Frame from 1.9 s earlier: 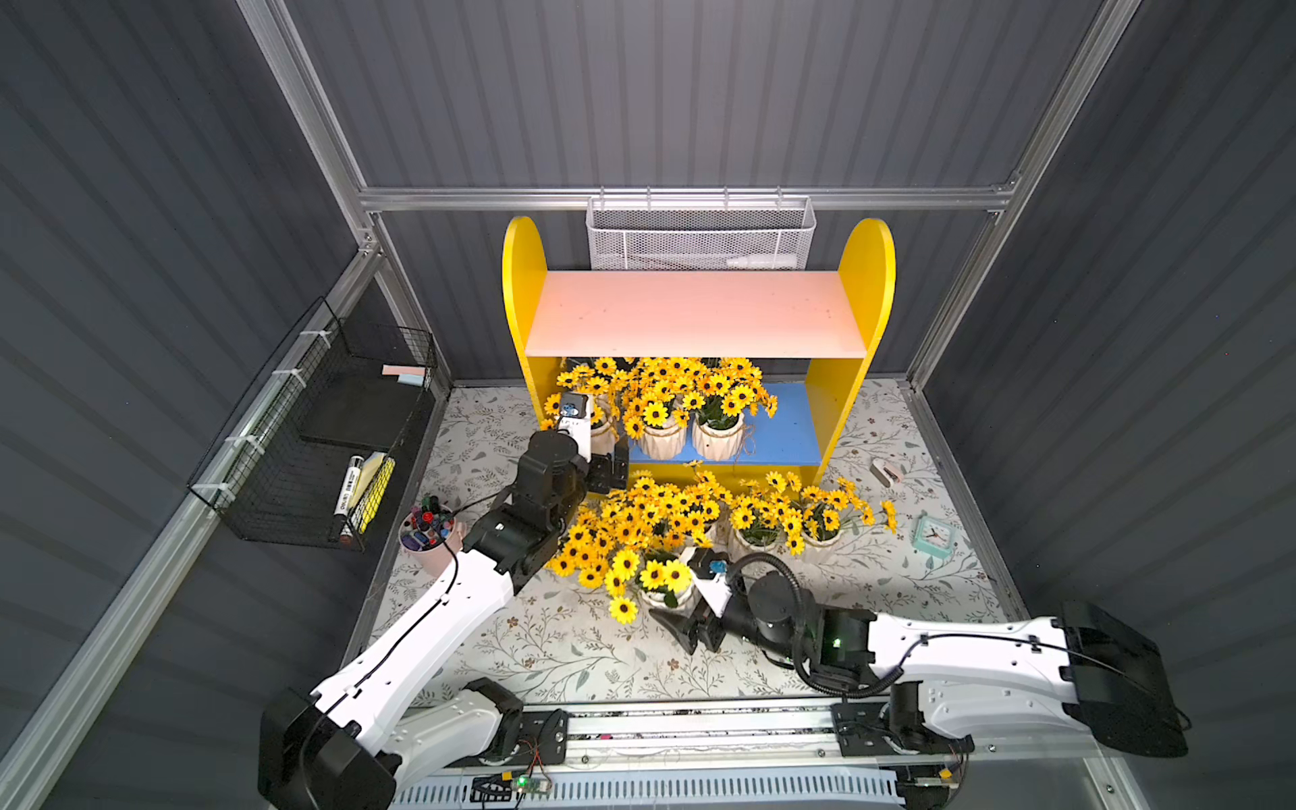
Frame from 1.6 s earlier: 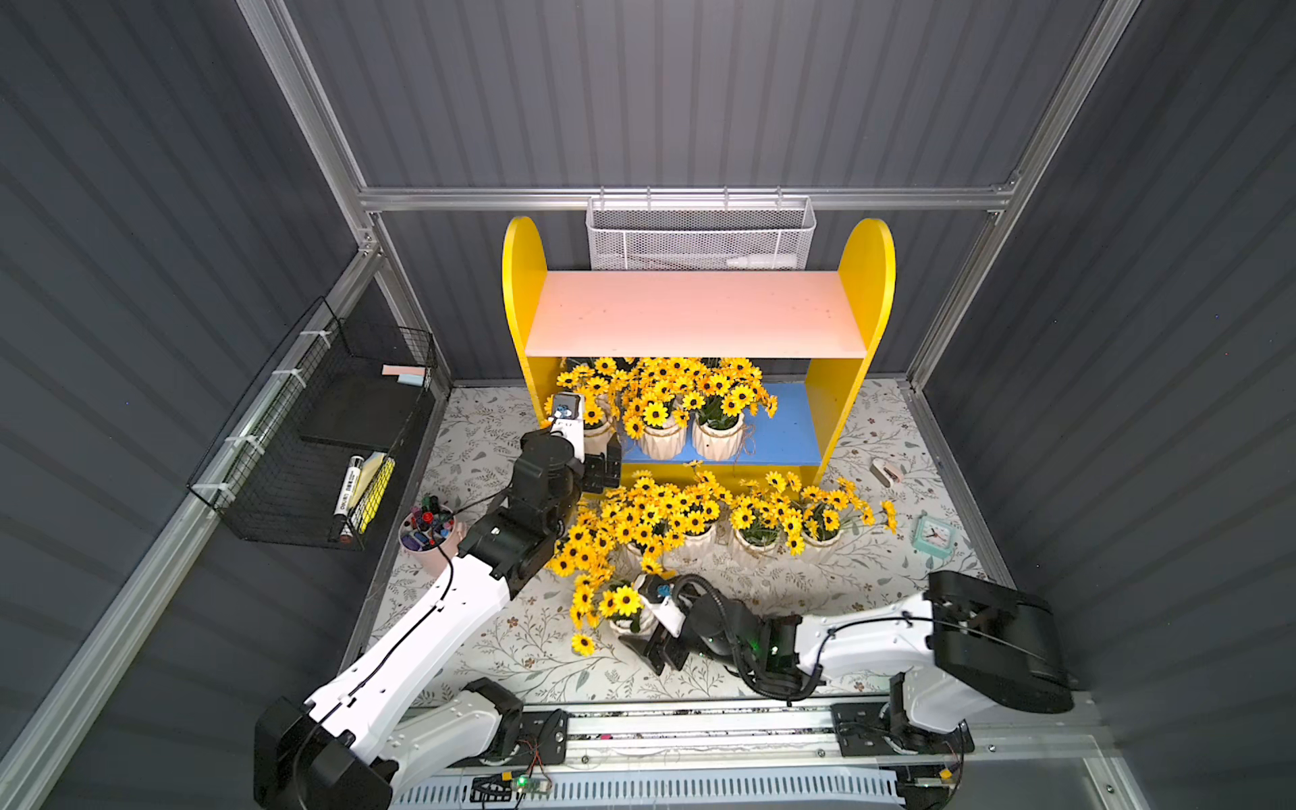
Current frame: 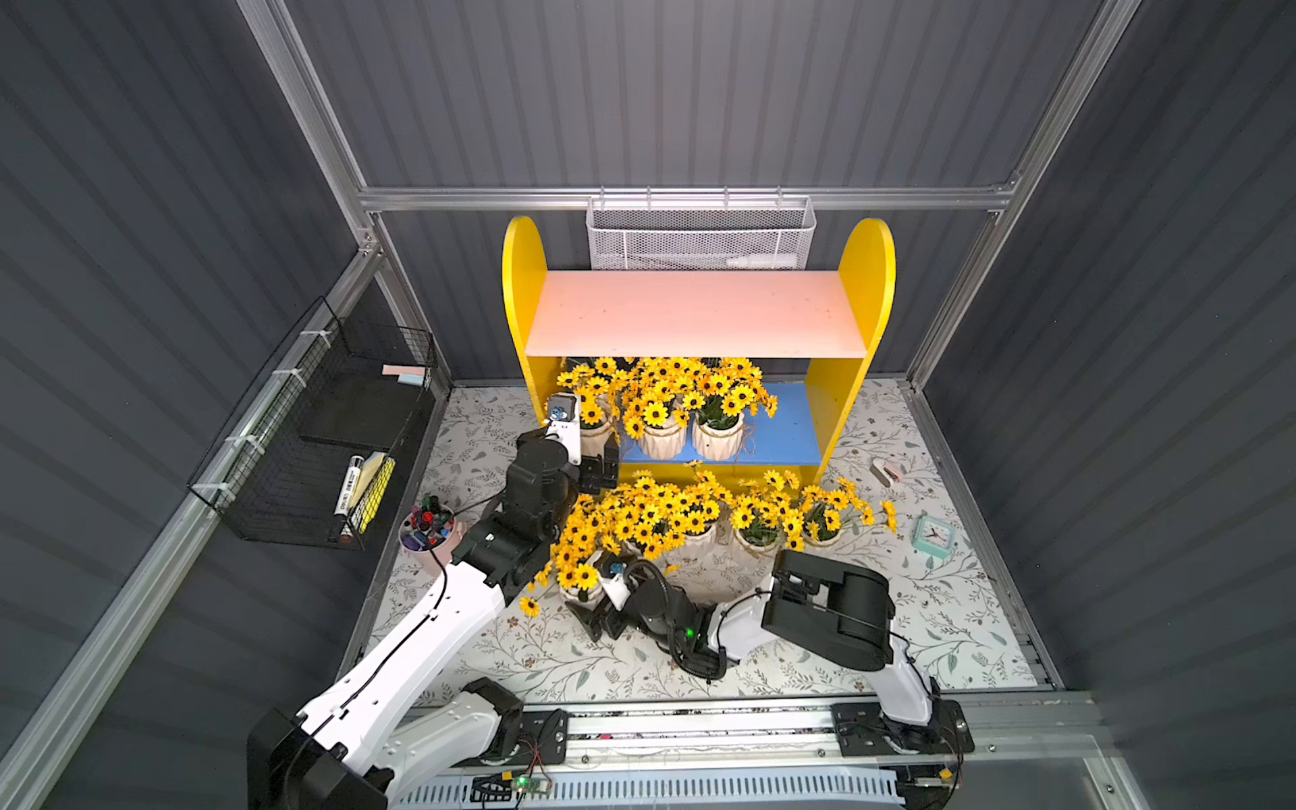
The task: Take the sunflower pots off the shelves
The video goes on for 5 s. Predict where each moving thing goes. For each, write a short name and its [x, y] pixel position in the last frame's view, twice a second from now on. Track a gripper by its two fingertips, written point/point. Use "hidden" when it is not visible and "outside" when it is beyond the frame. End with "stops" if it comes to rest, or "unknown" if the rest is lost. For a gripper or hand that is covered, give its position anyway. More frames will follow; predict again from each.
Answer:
robot's left gripper: [555, 430]/[612, 435] [558, 429]/[615, 436] [581, 428]/[635, 441] [609, 436]/[660, 457] [590, 432]/[644, 446] stops
robot's right gripper: [567, 604]/[598, 563] [581, 615]/[613, 572] [632, 603]/[670, 563] [668, 581]/[712, 542] [743, 484]/[794, 470] [728, 456]/[774, 442] [708, 429]/[752, 416] [697, 420]/[740, 407] [693, 415]/[736, 402] stops

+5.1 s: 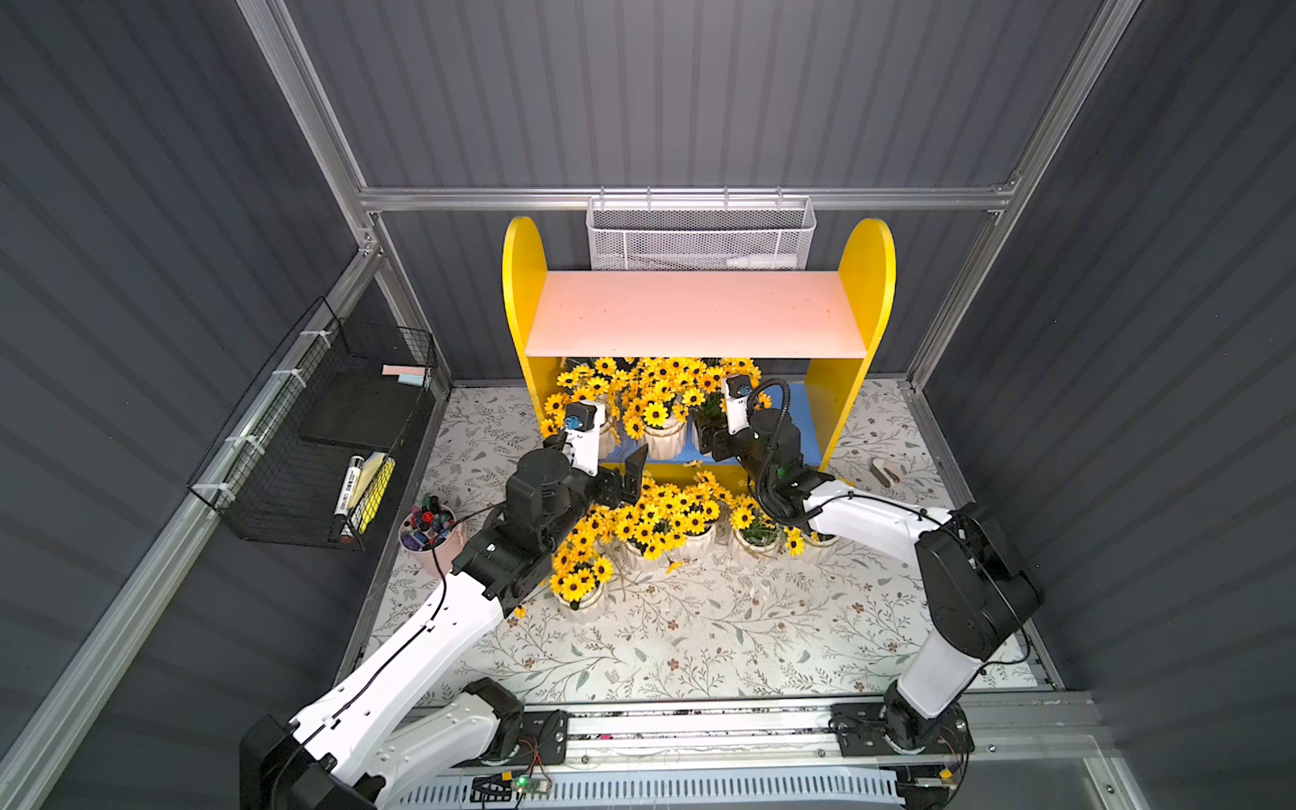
sunflower pot: [717, 411] [731, 417] [745, 425] [743, 451] [729, 501] [679, 572] [642, 595] stops
robot's left gripper: [592, 433]/[646, 447] [597, 434]/[650, 450] [606, 437]/[657, 454] [650, 458]/[693, 485] [631, 448]/[678, 475] [578, 441]/[635, 453] [575, 445]/[631, 457] [575, 445]/[631, 457] [580, 445]/[636, 459] [583, 445]/[639, 460] [563, 443]/[621, 453]
robot's right gripper: [695, 411]/[733, 398] [708, 420]/[747, 406] [722, 423]/[762, 408] [715, 462]/[754, 440] [713, 505]/[752, 476] [658, 599]/[688, 559] [629, 606]/[660, 572] [618, 595]/[656, 560] [624, 598]/[663, 559] [657, 613]/[694, 571] [688, 550]/[732, 516]

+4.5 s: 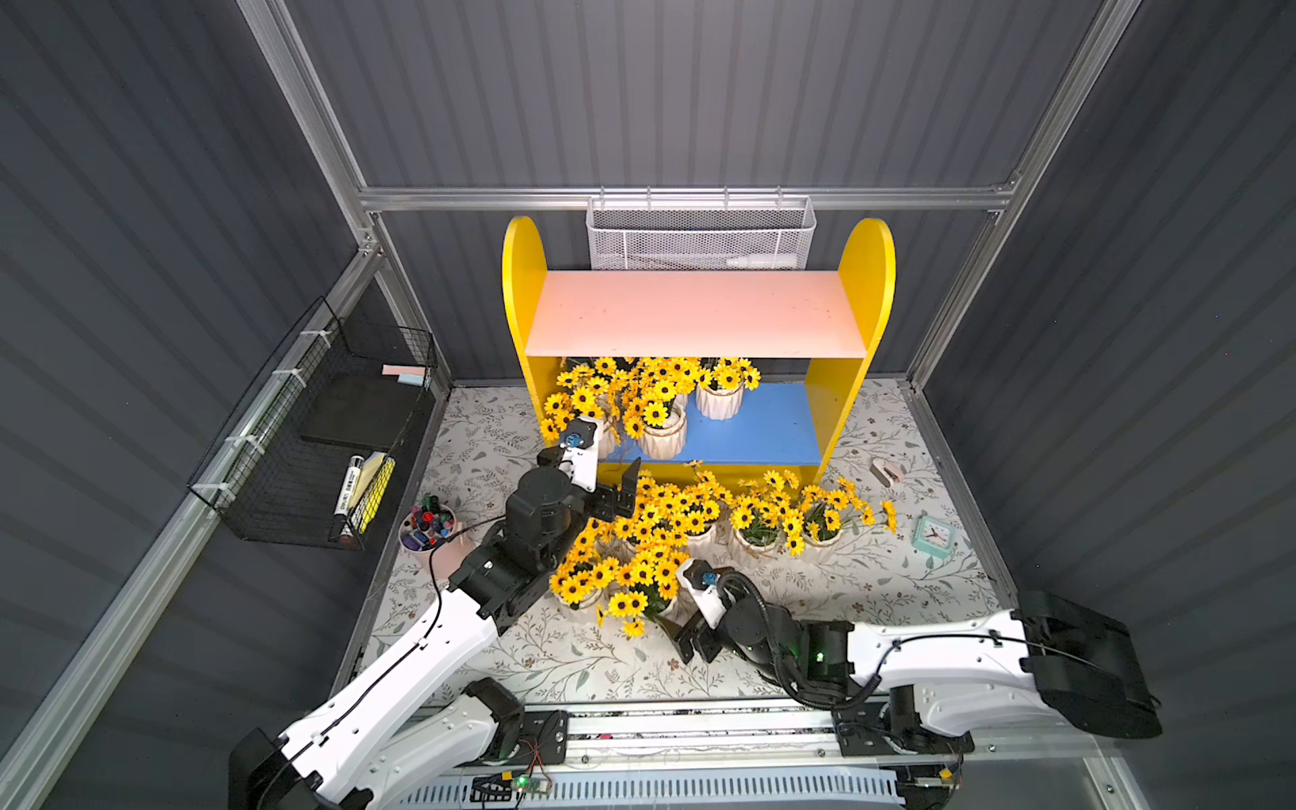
sunflower pot: [660, 415] [660, 415] [660, 415] [660, 415] [658, 411] [656, 411] [654, 413] [654, 415] [656, 425] [666, 435] [686, 470]
robot's right gripper: [657, 613]/[694, 571] [688, 550]/[732, 516] [699, 464]/[744, 445] [664, 445]/[707, 424] [650, 434]/[690, 414] [642, 428]/[681, 407] [633, 420]/[672, 398] [632, 420]/[669, 399] [632, 434]/[667, 410] [643, 438]/[680, 412] [665, 469]/[703, 436]

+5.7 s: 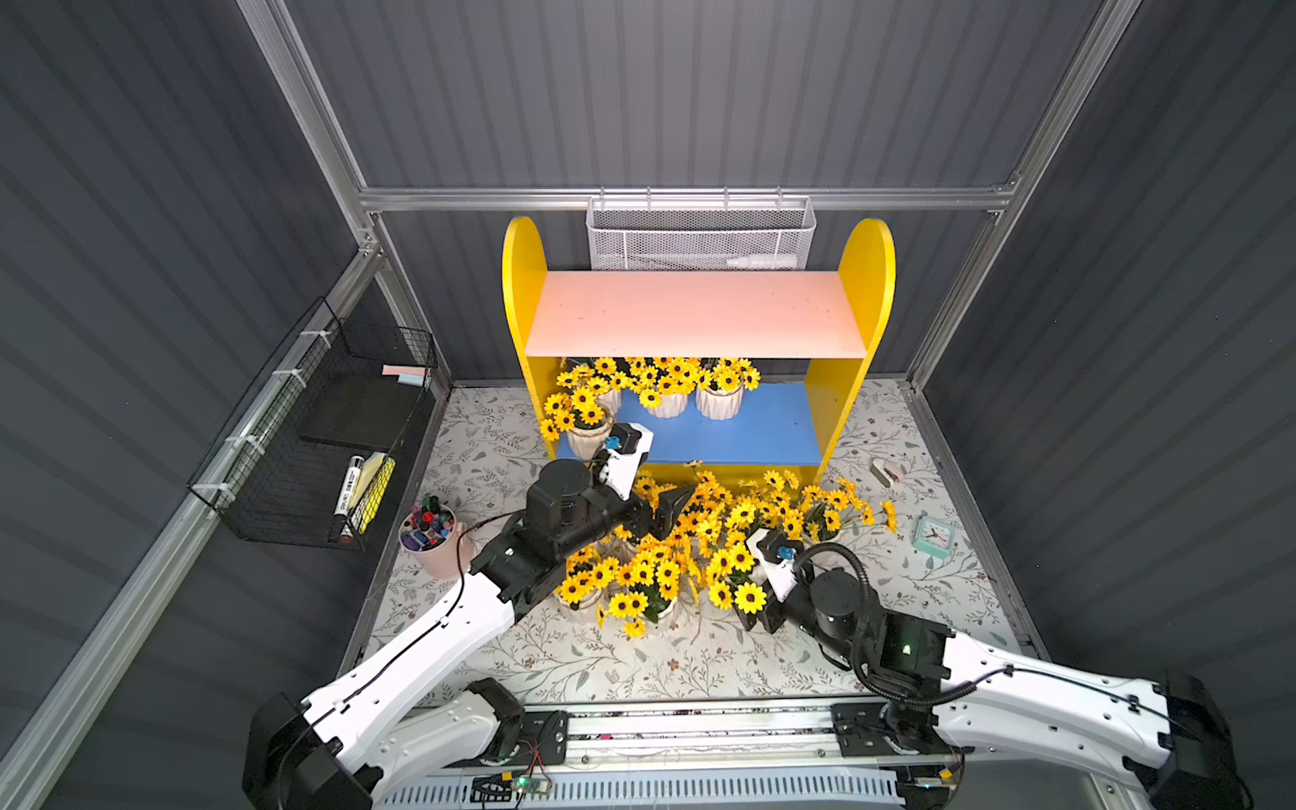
sunflower pot: [741, 577] [727, 593] [694, 606] [683, 604] stops
robot's left gripper: [650, 458]/[694, 487] [655, 460]/[698, 491] [649, 459]/[693, 490] [644, 456]/[689, 488] [644, 457]/[689, 489] [612, 446]/[664, 473] stops
robot's right gripper: [720, 576]/[757, 540] [713, 598]/[749, 567] [677, 604]/[714, 572] [659, 601]/[700, 568] [673, 606]/[712, 569] [715, 579]/[759, 543] [743, 473]/[793, 457] [718, 418]/[763, 406] [706, 399]/[748, 386] [700, 391]/[741, 378] [698, 388]/[738, 374]

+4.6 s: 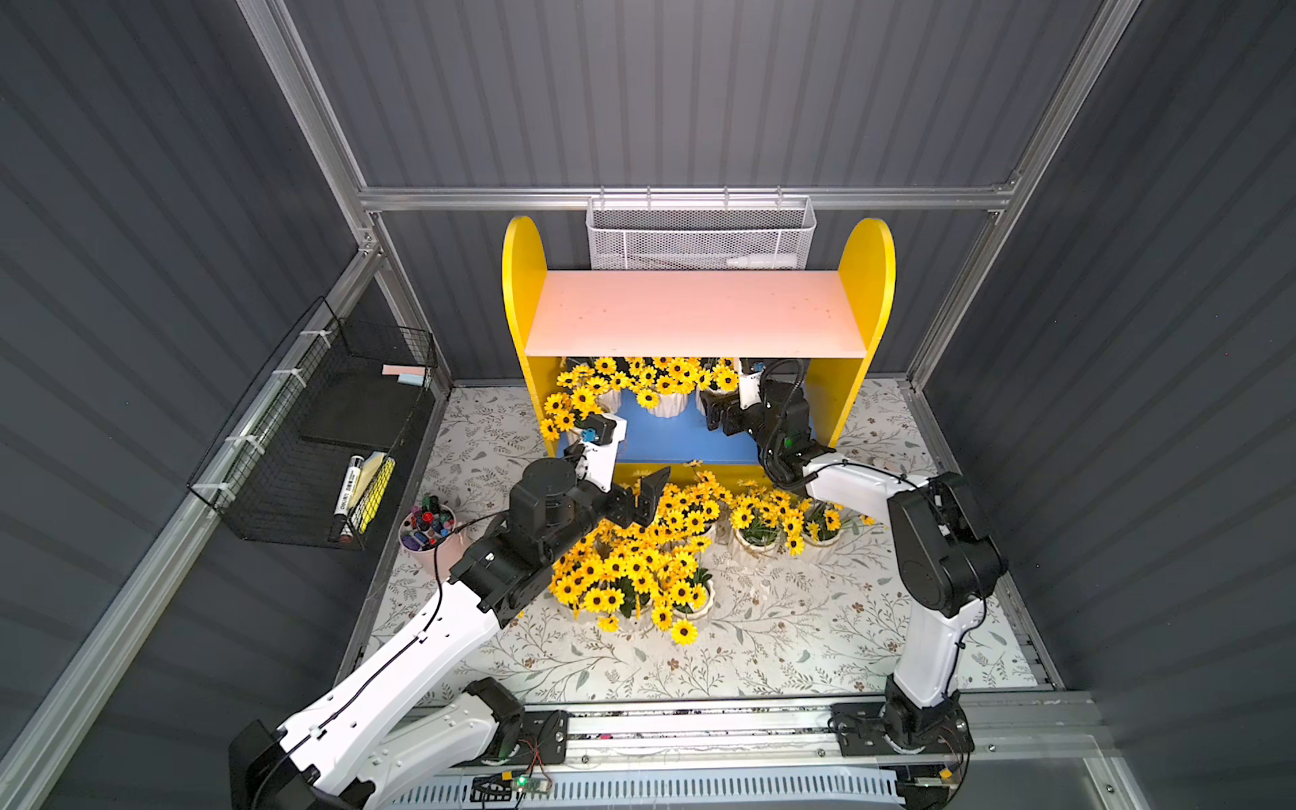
sunflower pot: [719, 387] [718, 387] [717, 387] [723, 391] [731, 397] [731, 396] [731, 397] [747, 407] [775, 457] [780, 541] [762, 578]
robot's right gripper: [700, 391]/[741, 377] [697, 386]/[737, 373] [699, 382]/[735, 370] [701, 385]/[737, 372] [712, 406]/[753, 390] [708, 399]/[749, 385] [707, 401]/[745, 387] [715, 402]/[755, 384] [740, 469]/[784, 443] [744, 576]/[785, 546] [740, 587]/[781, 562]

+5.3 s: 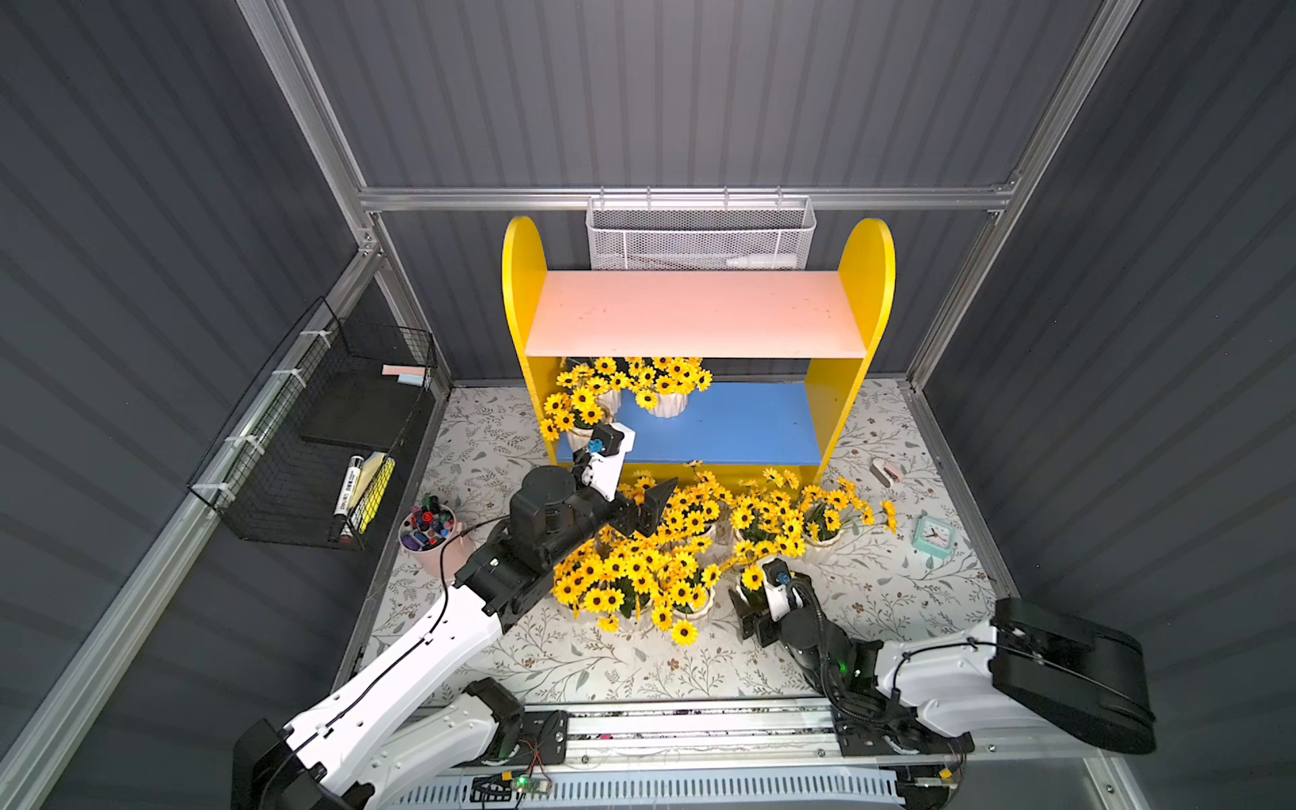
robot's left gripper: [627, 452]/[675, 480] [624, 450]/[672, 478] [624, 451]/[672, 478] [605, 445]/[658, 467] [570, 461]/[626, 464] [574, 460]/[626, 465] [573, 445]/[623, 448] [577, 431]/[625, 435] [580, 438]/[627, 443] [581, 431]/[629, 439] [573, 426]/[622, 432]
robot's right gripper: [732, 586]/[774, 565] [722, 581]/[766, 561] [734, 584]/[780, 566] [738, 586]/[782, 558] [753, 522]/[806, 500] [769, 515]/[818, 499] [769, 519]/[817, 502] [767, 520]/[815, 503] stops

